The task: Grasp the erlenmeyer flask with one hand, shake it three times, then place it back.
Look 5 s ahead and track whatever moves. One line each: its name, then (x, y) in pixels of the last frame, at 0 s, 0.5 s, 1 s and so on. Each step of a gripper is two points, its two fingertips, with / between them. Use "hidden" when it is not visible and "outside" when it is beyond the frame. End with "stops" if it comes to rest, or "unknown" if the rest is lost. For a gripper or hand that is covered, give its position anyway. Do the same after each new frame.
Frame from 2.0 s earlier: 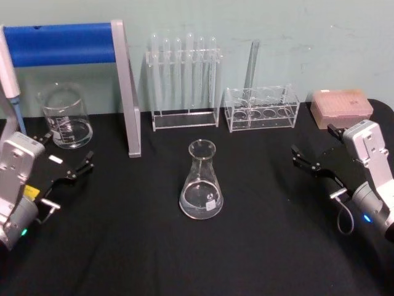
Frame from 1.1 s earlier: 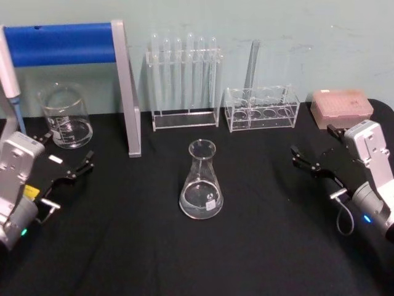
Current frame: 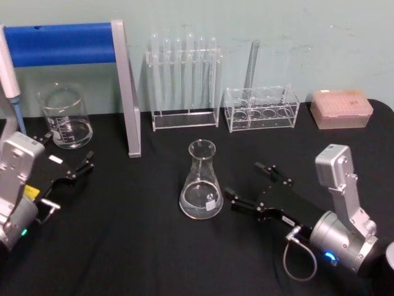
glass erlenmeyer flask: (201, 183) (201, 183) (201, 183) (201, 183) (201, 183) (201, 183) (203, 177) (206, 163) (209, 150) (206, 154) (177, 173)
robot's right gripper: (230, 189)/(258, 165) (203, 182)/(230, 156) (191, 170)/(218, 145) (183, 168)/(210, 143) (183, 168)/(210, 144) (188, 162)/(204, 148) (190, 161)/(203, 149) (198, 138)/(211, 127) (202, 124)/(216, 113) (197, 127)/(211, 117) (163, 146)/(177, 133)

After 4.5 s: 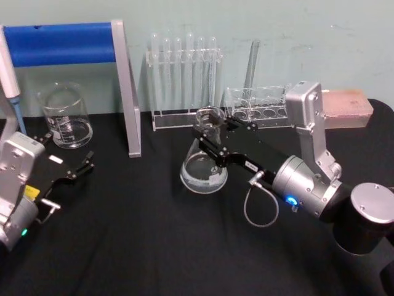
glass erlenmeyer flask: (206, 154) (177, 173) (149, 192) (163, 179) (219, 142) (233, 138) (247, 134) (216, 148) (173, 173) (167, 177) (204, 150)
robot's right gripper: (197, 127)/(211, 117) (163, 146)/(177, 133) (133, 167)/(147, 152) (150, 154)/(164, 140) (210, 116)/(225, 107) (262, 97)/(278, 90) (264, 99)/(280, 92) (207, 120)/(222, 110) (156, 148)/(170, 135) (148, 154)/(162, 140) (197, 122)/(212, 112)

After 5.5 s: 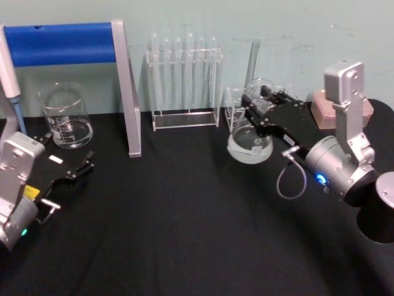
glass erlenmeyer flask: (253, 125) (280, 118) (239, 139) (199, 160) (159, 181) (187, 161) (239, 132) (274, 122) (268, 126) (238, 138) (219, 152)
robot's right gripper: (250, 97)/(266, 90) (276, 91)/(293, 85) (240, 102)/(256, 94) (177, 130)/(191, 119) (146, 155)/(160, 141) (176, 134)/(190, 122) (235, 104)/(251, 96) (274, 93)/(290, 87) (265, 98)/(281, 91) (231, 111)/(246, 102) (211, 127)/(225, 117)

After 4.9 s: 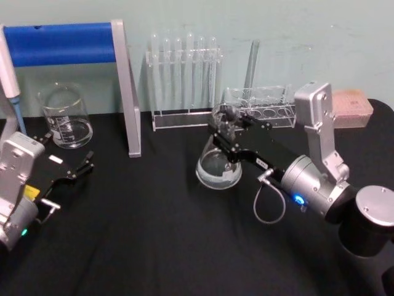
glass erlenmeyer flask: (220, 150) (213, 163) (206, 176) (204, 183) (202, 187) (202, 190) stops
robot's right gripper: (213, 124)/(227, 115) (203, 142)/(216, 132) (196, 154)/(209, 143) (194, 159)/(206, 148) (192, 164)/(204, 154) (192, 166)/(204, 155) (190, 167)/(205, 154) (185, 172)/(212, 149) (188, 176)/(214, 151) (213, 191)/(238, 162) (249, 165)/(279, 142)

